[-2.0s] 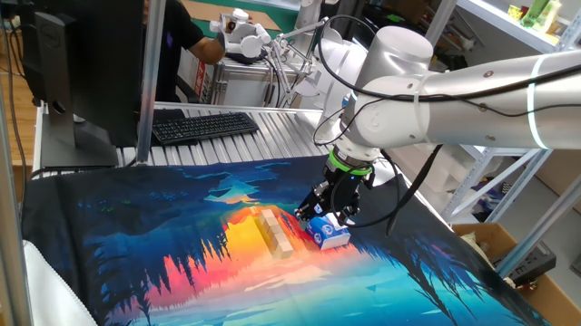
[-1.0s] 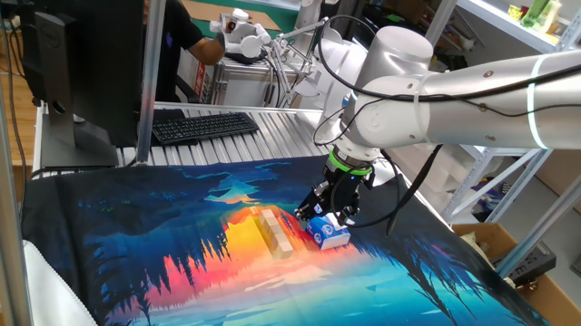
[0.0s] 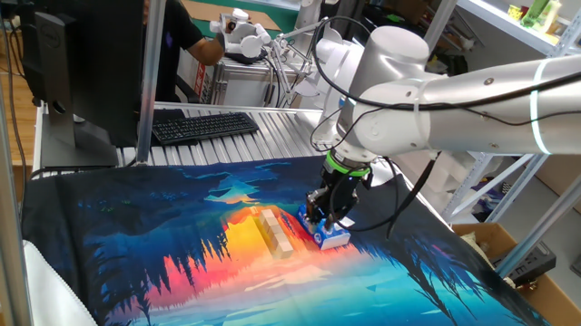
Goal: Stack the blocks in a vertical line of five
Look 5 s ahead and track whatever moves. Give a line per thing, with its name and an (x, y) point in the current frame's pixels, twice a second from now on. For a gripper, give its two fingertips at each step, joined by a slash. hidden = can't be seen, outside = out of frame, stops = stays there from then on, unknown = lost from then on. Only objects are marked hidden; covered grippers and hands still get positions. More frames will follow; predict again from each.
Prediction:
gripper: (309, 230)/(329, 227) (319, 230)/(320, 229) (317, 230)/(317, 230) (314, 232)/(314, 232) (309, 225)/(309, 225) (299, 213)/(299, 213) (287, 204)/(287, 204) stops

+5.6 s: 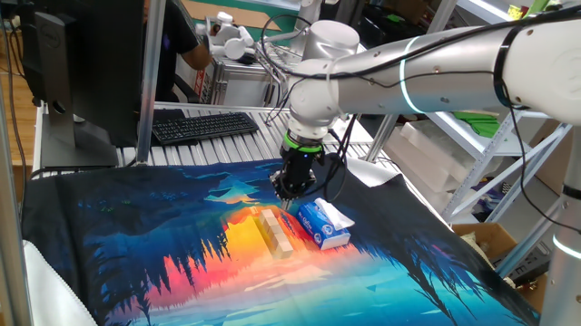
gripper: (285, 207)/(285, 207) (285, 207)/(285, 207) (286, 207)/(286, 207) (286, 208)/(286, 208) (285, 207)/(285, 207) (282, 202)/(282, 202) (275, 192)/(275, 192) (276, 189)/(276, 189) (273, 194)/(273, 194) (269, 195)/(269, 195) (268, 196)/(269, 196)

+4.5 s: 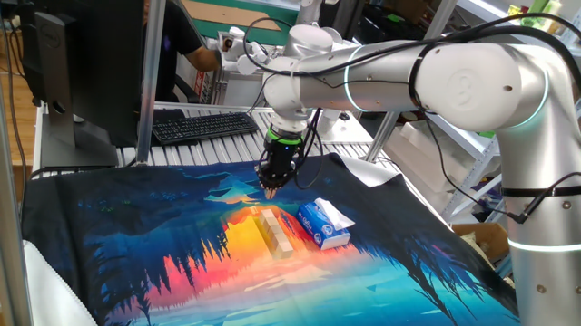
wooden block: (267, 218) (267, 218) (267, 218) (267, 218) (267, 218) (267, 218) (267, 218) (267, 218) (267, 217) (267, 212) (270, 205)
gripper: (269, 195)/(269, 195) (268, 196)/(269, 196) (262, 199)/(273, 198) (260, 202)/(273, 202) (260, 206)/(273, 205) (261, 209)/(273, 208) (262, 213)/(274, 211) (262, 213)/(273, 212) (264, 213)/(272, 212) (264, 209)/(272, 208) (266, 201)/(274, 200)

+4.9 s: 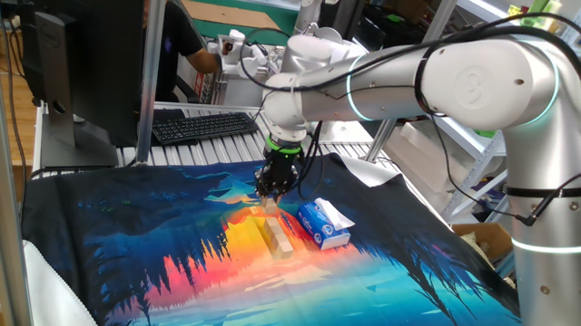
wooden block: (269, 206) (273, 204) (280, 212) (283, 218) (281, 223) stops
gripper: (265, 202)/(274, 201) (270, 201)/(279, 200) (279, 210)/(287, 209) (278, 215)/(287, 214) (278, 220)/(287, 218) stops

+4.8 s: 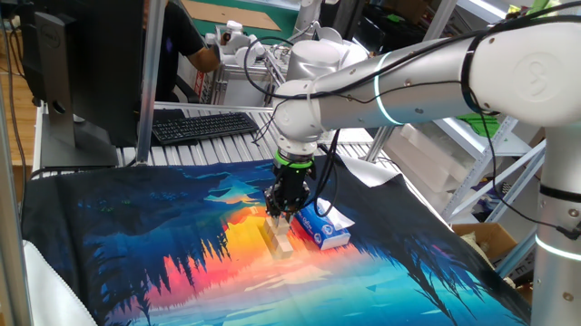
wooden block: (280, 225) (280, 225) (281, 228) (283, 235) (285, 238) (286, 239) stops
gripper: (277, 223)/(286, 222) (277, 224)/(286, 222) (277, 224)/(286, 222) (280, 233)/(289, 231) (284, 235)/(293, 232) stops

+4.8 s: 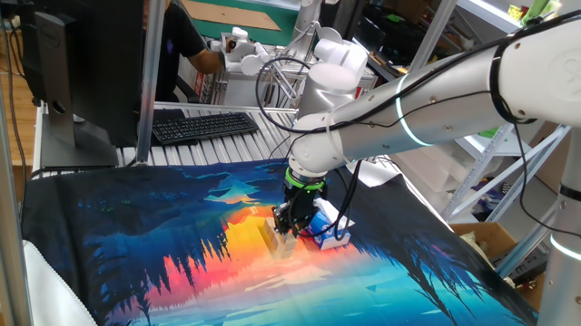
gripper: (284, 239)/(293, 236) (283, 239)/(294, 237) (279, 238)/(297, 234) (276, 230)/(296, 226) (275, 222)/(288, 219) (268, 215)/(281, 213) (267, 215)/(280, 212) (266, 218)/(278, 216) stops

